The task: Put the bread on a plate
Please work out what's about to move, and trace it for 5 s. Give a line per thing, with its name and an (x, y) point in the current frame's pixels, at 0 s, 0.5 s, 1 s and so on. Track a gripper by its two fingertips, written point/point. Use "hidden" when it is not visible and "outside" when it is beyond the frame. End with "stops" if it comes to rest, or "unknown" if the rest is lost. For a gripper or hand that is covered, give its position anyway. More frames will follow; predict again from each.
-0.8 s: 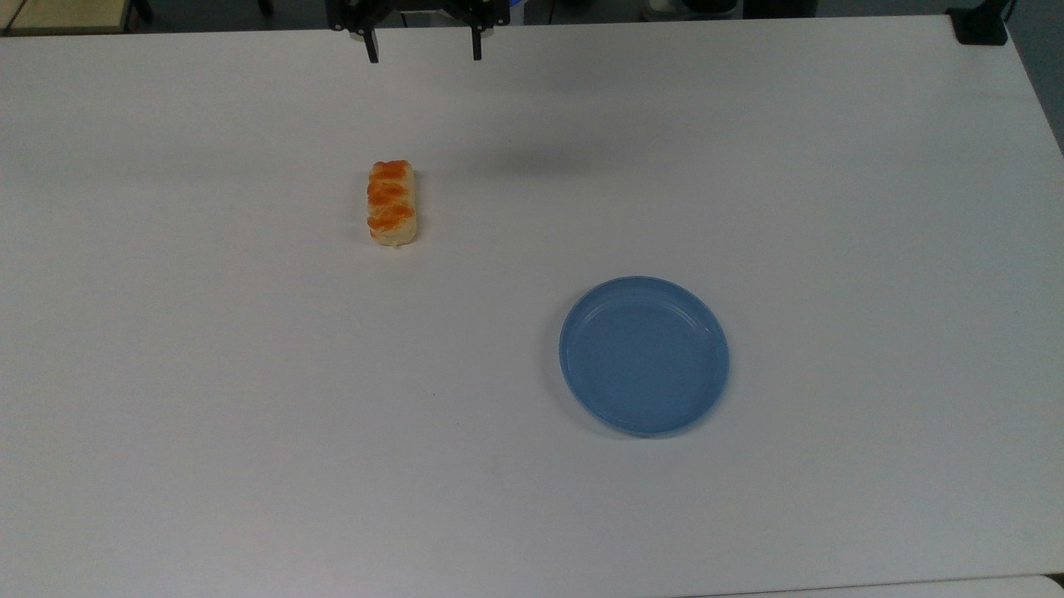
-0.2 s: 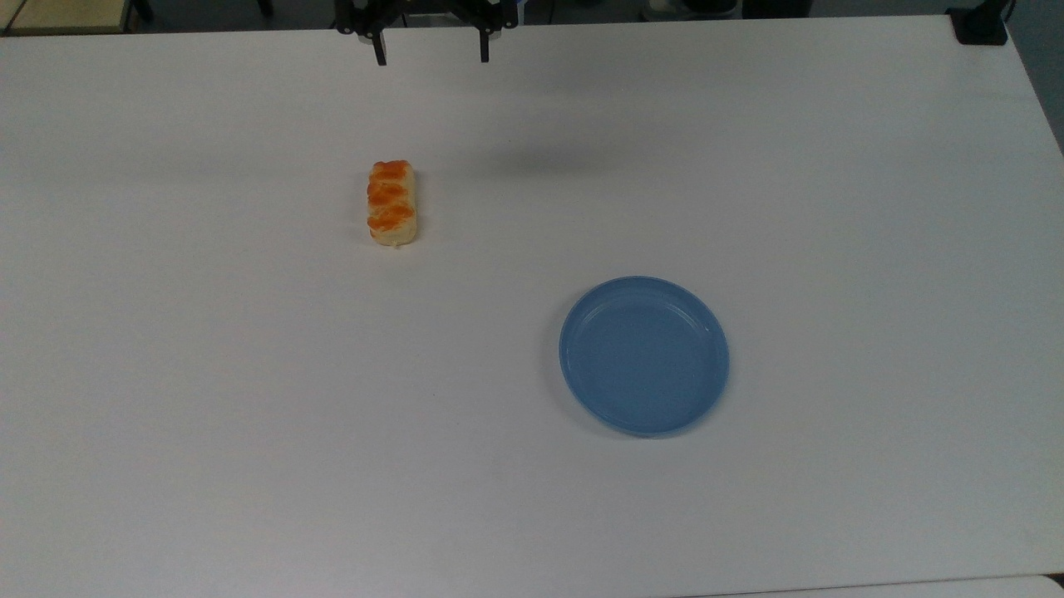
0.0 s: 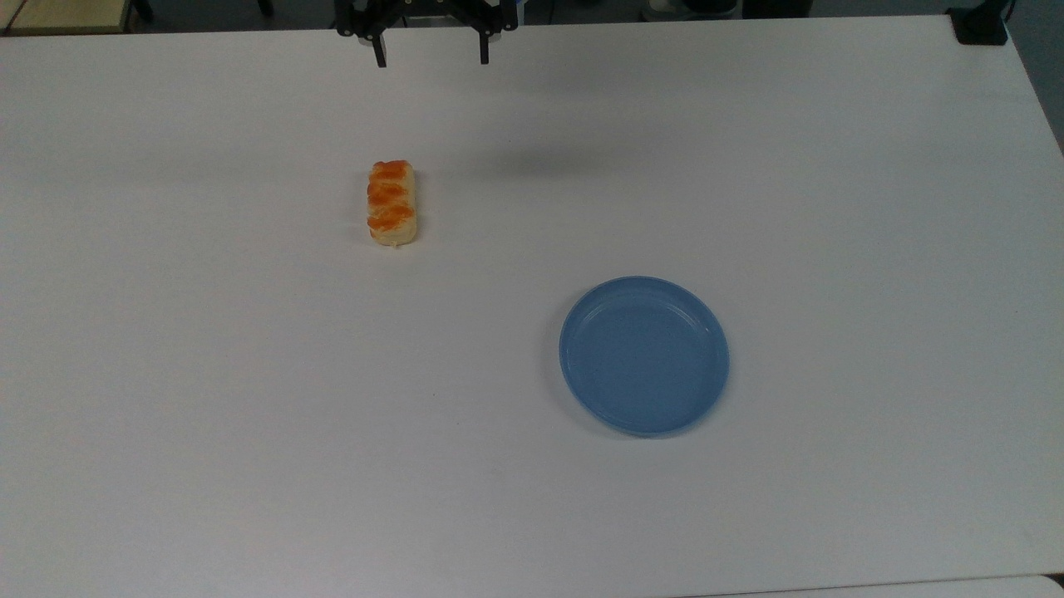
gripper: (386, 57)/(479, 54) (388, 61)/(480, 58) (378, 86)/(466, 84) (374, 125)/(456, 121) (367, 160)/(442, 158) (349, 181)/(420, 178) (347, 196)/(415, 191) (359, 201)/(424, 196) (374, 208)/(409, 205) (375, 209)/(402, 207) (371, 212)/(401, 210)

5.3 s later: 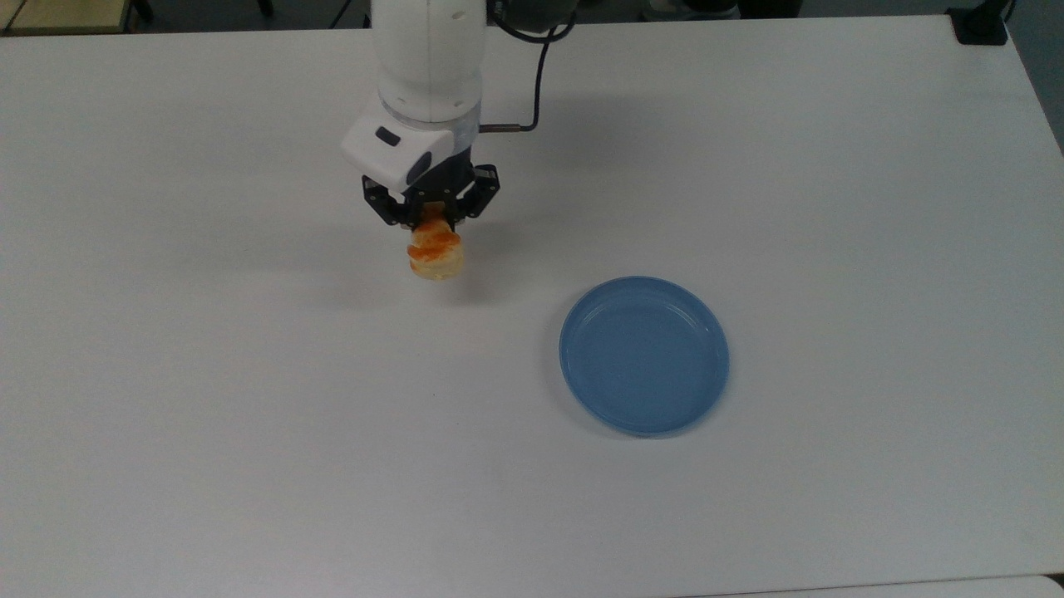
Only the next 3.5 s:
toy bread loaf: (432, 231) (531, 284) (589, 309) (624, 323) (632, 339) (633, 350) stops
gripper: (419, 237)/(450, 235) (514, 289)/(544, 285) (577, 317)/(607, 313) (611, 325)/(646, 320) (607, 338)/(670, 332) (594, 330)/(670, 326) (516, 222)/(603, 225) (391, 105)/(485, 111)

